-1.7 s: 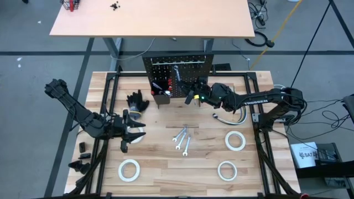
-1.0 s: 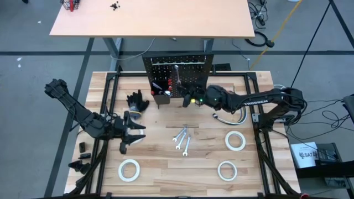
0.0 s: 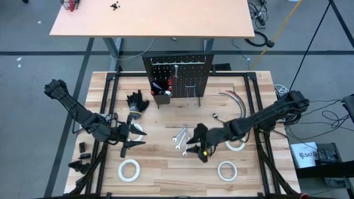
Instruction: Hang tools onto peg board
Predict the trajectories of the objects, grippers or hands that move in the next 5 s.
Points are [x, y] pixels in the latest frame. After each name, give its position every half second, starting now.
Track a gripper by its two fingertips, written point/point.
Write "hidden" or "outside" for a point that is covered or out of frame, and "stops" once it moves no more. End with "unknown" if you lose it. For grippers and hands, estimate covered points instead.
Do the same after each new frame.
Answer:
robot's left gripper: [147, 135]/[146, 143] [165, 135]/[165, 142] [176, 142]/[178, 147] [180, 144]/[181, 150] [180, 141]/[181, 147] [179, 141]/[180, 147] [180, 141]/[181, 147] [185, 142]/[187, 147] [182, 140]/[186, 145] [178, 143]/[181, 147] [178, 143]/[180, 146]
robot's right gripper: [186, 150]/[186, 143] [191, 148]/[191, 144] [191, 135]/[191, 135] [187, 134]/[187, 134] [187, 133]/[187, 133] [188, 135]/[188, 135] [191, 135]/[191, 135] stops

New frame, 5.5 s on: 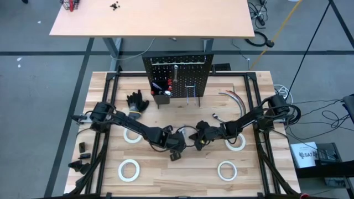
robot's right gripper: [189, 137]/[189, 137] [182, 134]/[182, 134] [185, 134]/[185, 134] [185, 132]/[185, 132] [185, 131]/[185, 131] [184, 133]/[184, 133] stops

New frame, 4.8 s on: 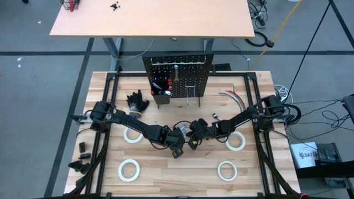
large silver combination wrench: [182, 140] [181, 137] [181, 134] [180, 122] [181, 111] [182, 108] [183, 107] [185, 108] [185, 107] [188, 101] [191, 95]
robot's left gripper: [174, 144]/[175, 144] [174, 143]/[174, 144] [178, 142]/[178, 142] [179, 124]/[179, 125] [178, 113]/[179, 114] [180, 113]/[181, 114] [181, 112]/[181, 113] [182, 112]/[183, 112] [182, 111]/[182, 112] [181, 112]/[184, 115] [169, 112]/[172, 116]
robot's right gripper: [186, 134]/[186, 134] [187, 133]/[187, 133] [193, 154]/[192, 148] [189, 148]/[190, 143] [184, 126]/[186, 121] [187, 118]/[187, 114] [188, 111]/[189, 107] [178, 110]/[180, 106] [176, 111]/[178, 107] [177, 109]/[177, 109] [187, 96]/[187, 96]

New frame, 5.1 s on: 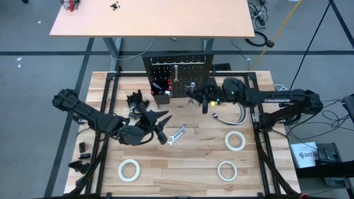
large silver combination wrench: [191, 93] [184, 83] [183, 80] [187, 96] [187, 104] [187, 112] [187, 116] [185, 114] [183, 108] [185, 105] [187, 104]
robot's left gripper: [169, 111]/[172, 115] [169, 112]/[172, 116] [169, 112]/[172, 117] [171, 115]/[173, 119] [183, 126]/[183, 131] [185, 123]/[185, 128] [185, 120]/[185, 125] [185, 120]/[185, 120] [183, 115]/[183, 115] [189, 113]/[190, 113] [190, 114]/[190, 114]
robot's right gripper: [186, 94]/[186, 94] [178, 83]/[178, 83] [177, 80]/[177, 80] [181, 98]/[181, 98] [181, 124]/[181, 124] [180, 119]/[179, 119] [179, 119]/[179, 119] [179, 120]/[178, 116] [188, 114]/[187, 107] [189, 113]/[188, 107] [186, 113]/[185, 108]

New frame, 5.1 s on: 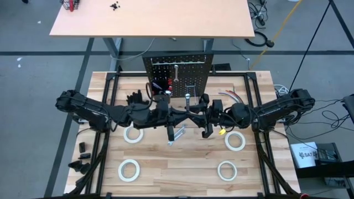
large silver combination wrench: [188, 104] [189, 101] [189, 95] [188, 89] [188, 82] [188, 80] [186, 79] [185, 78] [185, 76] stops
robot's left gripper: [190, 114]/[190, 114] [190, 114]/[190, 116] [177, 114]/[179, 118] [159, 102]/[161, 107] [156, 102]/[158, 106] [156, 101]/[158, 106] [155, 100]/[157, 104] [155, 100]/[157, 104] [155, 100]/[157, 104] [155, 101]/[157, 105] [156, 110]/[157, 114]
robot's right gripper: [185, 113]/[185, 108] [185, 111]/[185, 111] [181, 101]/[181, 101] [182, 89]/[182, 89] [186, 87]/[186, 87] [186, 87]/[186, 87] [184, 85]/[184, 84] [184, 84]/[184, 84] [185, 82]/[185, 82] [185, 84]/[187, 82] [183, 95]/[185, 92]

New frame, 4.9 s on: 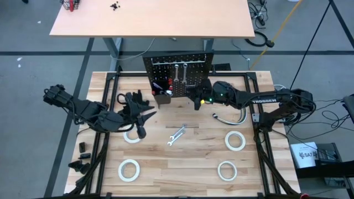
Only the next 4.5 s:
robot's left gripper: [155, 106]/[157, 111] [162, 131]/[162, 136] [172, 135]/[172, 139] [171, 139]/[172, 142] [171, 139]/[172, 142] [171, 137]/[172, 140] [171, 137]/[172, 140] [168, 139]/[170, 141] [170, 138]/[172, 141] [171, 136]/[174, 141]
robot's right gripper: [184, 93]/[186, 89] [183, 118]/[183, 113] [189, 131]/[190, 126] [185, 135]/[187, 131] stops

